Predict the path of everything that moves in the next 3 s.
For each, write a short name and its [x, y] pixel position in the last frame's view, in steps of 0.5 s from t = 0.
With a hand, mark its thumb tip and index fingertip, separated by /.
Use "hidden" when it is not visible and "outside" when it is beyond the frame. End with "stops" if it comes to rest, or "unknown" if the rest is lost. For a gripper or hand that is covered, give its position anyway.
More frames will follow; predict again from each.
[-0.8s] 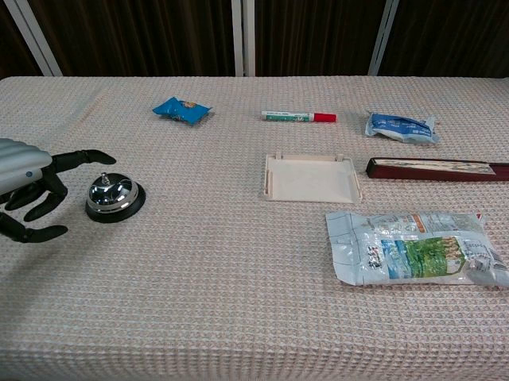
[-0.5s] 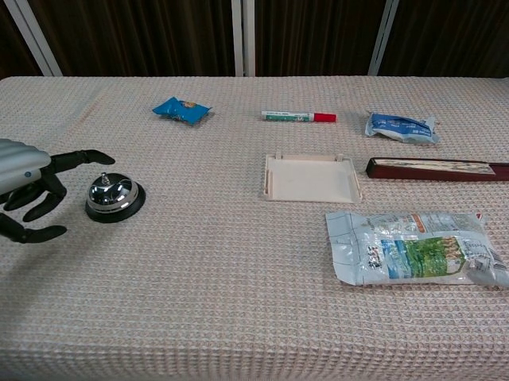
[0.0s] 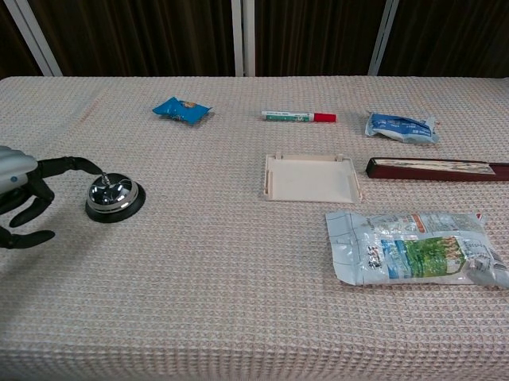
robot hand: [52, 234]/[101, 172] [56, 236]/[104, 174] [58, 225]/[103, 162] [60, 231]/[106, 168] [60, 224]/[105, 160] [61, 230]/[106, 167] outside

